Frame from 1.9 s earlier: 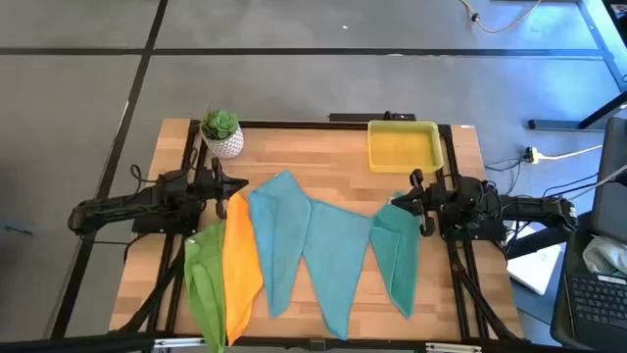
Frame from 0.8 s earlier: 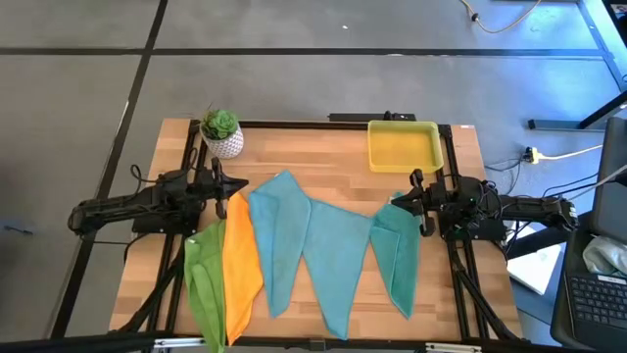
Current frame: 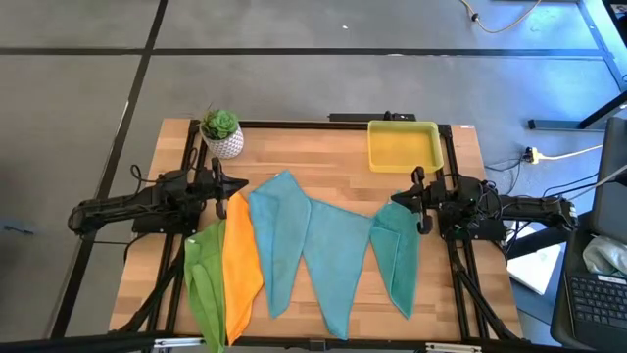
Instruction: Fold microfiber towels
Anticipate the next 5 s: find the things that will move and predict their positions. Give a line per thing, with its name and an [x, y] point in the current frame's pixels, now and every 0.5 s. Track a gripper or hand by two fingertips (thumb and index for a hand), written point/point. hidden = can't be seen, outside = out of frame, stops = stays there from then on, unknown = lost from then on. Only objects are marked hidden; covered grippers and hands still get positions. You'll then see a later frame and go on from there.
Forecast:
robot's left gripper: [249, 183]/[249, 183] [249, 183]/[249, 183] [248, 177]/[248, 177] [219, 144]/[219, 144] [221, 125]/[221, 125] [281, 129]/[281, 129] [293, 135]/[293, 135] stops
robot's right gripper: [391, 198]/[391, 196] [400, 165]/[400, 163] [381, 143]/[381, 142] [379, 134]/[379, 133] [376, 187]/[379, 183] [388, 213]/[392, 208] [391, 234]/[395, 231] [396, 248]/[399, 244] [394, 250]/[397, 245] [394, 249]/[398, 243] [390, 240]/[396, 232]

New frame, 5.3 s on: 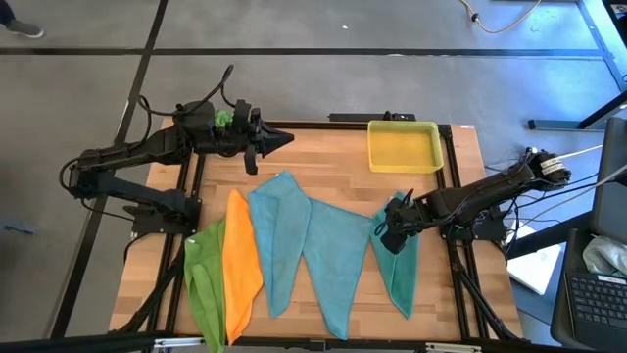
robot's right gripper: [389, 237]/[396, 230] [387, 236]/[394, 229] [390, 242]/[397, 235] [390, 242]/[397, 235] [393, 245]/[400, 238] [396, 244]/[402, 237] [396, 243]/[403, 236] [387, 247]/[393, 241] [382, 249]/[388, 243] [389, 244]/[395, 238] [395, 242]/[401, 235]

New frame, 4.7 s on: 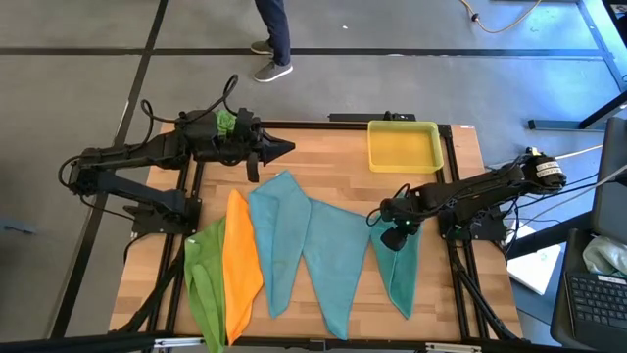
robot's left gripper: [295, 146]/[295, 146] [295, 146]/[295, 146] [295, 146]/[295, 146] [295, 146]/[295, 146] [295, 144]/[295, 144] [295, 144]/[295, 144] [295, 144]/[295, 144] [295, 143]/[295, 143] [295, 143]/[295, 143] [301, 152]/[301, 152] [310, 176]/[310, 176]
robot's right gripper: [394, 242]/[400, 236] [396, 240]/[402, 232] [393, 238]/[398, 230] [394, 239]/[400, 231] [395, 242]/[400, 235] [395, 240]/[399, 235] [394, 239]/[395, 239] [383, 234]/[383, 234] [384, 234]/[384, 234] [378, 237]/[378, 237] [375, 232]/[375, 232]

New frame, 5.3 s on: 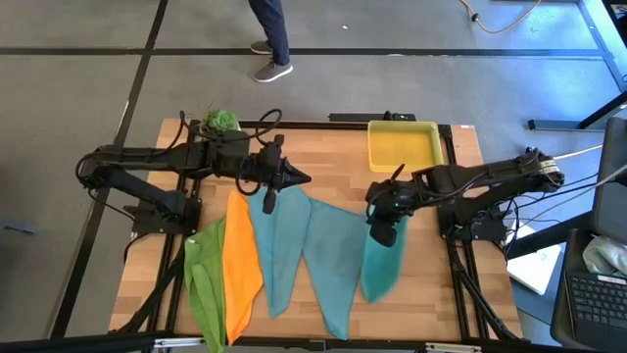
teal towel: [384, 250] [384, 246] [385, 243] [386, 242] [385, 240] [382, 238] [376, 237] [365, 234] [348, 234] [316, 209] [314, 190]
dusty blue towel: [335, 256] [335, 256] [335, 257] [329, 259] [303, 256] [266, 249] [258, 249] stops
light blue towel: [279, 235] [279, 235] [279, 235] [277, 235] [262, 231] [235, 225] [226, 227] stops
orange towel: [240, 267] [240, 267] [240, 267] [240, 267] [234, 267] [223, 269] stops
robot's left gripper: [310, 180]/[310, 180] [321, 209]/[321, 209] [341, 247]/[341, 247] [312, 249]/[312, 249] [267, 244]/[267, 244] [202, 240]/[202, 240] [214, 231]/[214, 231] [289, 202]/[289, 202] [290, 202]/[290, 202] [290, 198]/[290, 198] [287, 202]/[290, 209]
robot's right gripper: [367, 223]/[367, 223] [381, 220]/[381, 220] [391, 214]/[391, 214] [391, 212]/[391, 211] [390, 206]/[390, 206] [384, 204]/[384, 204] [377, 203]/[377, 203] [357, 199]/[357, 199] [323, 207]/[323, 207] [323, 172]/[323, 172] [324, 158]/[324, 158]

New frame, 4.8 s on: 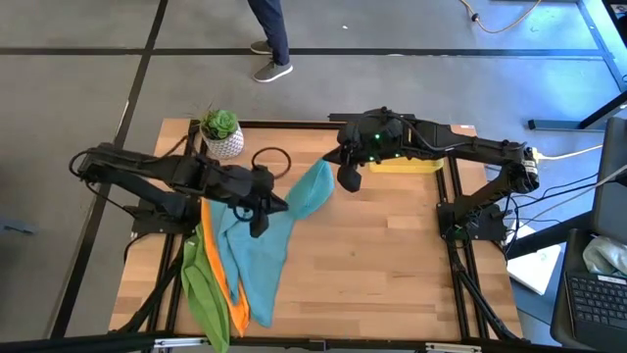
teal towel: [311, 190] [319, 190] [319, 188] [319, 187] [320, 188] [323, 184] [331, 181] [336, 182] stops
robot's left gripper: [287, 207]/[288, 209] [303, 173]/[308, 182] [317, 171]/[324, 182] [315, 162]/[322, 171] [310, 155]/[318, 163] [306, 157]/[313, 166] [306, 158]/[313, 167] [307, 159]/[314, 168] [303, 163]/[310, 172] [308, 168]/[313, 175] [310, 173]/[311, 174]
robot's right gripper: [324, 159]/[324, 159] [325, 162]/[325, 161] [324, 159]/[324, 159] [324, 158]/[324, 158] [325, 160]/[325, 160] [327, 154]/[327, 154] [336, 152]/[336, 152] [342, 148]/[342, 148] [347, 145]/[347, 144] stops

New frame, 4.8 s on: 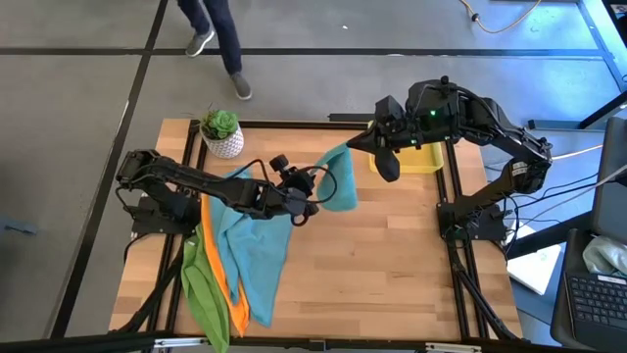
teal towel: [337, 178] [342, 182] [336, 177] [332, 174] [329, 160] [324, 196] [319, 214] [314, 218] stops
human hand: outside outside [148, 0]/[151, 5] [151, 24]/[153, 33] [189, 34]/[190, 42] [194, 43]/[196, 50] [187, 60]/[189, 74] [181, 47]/[185, 61] [183, 41]/[187, 52] [187, 43]/[191, 53] [190, 43]/[193, 52]
robot's left gripper: [311, 169]/[314, 175] [299, 175]/[299, 175] [297, 174]/[297, 174] [300, 162]/[300, 162] [297, 150]/[297, 150] [297, 209]/[297, 209] [293, 243]/[293, 243] [286, 243]/[286, 243] stops
robot's right gripper: [347, 146]/[347, 146] [351, 151]/[351, 151] [356, 149]/[356, 149] [358, 143]/[358, 142] [359, 125]/[360, 124] [369, 195]/[369, 195] [372, 231]/[372, 231] [364, 212]/[364, 211] [367, 214]/[367, 213] [334, 214]/[334, 212] [322, 224]/[320, 213]

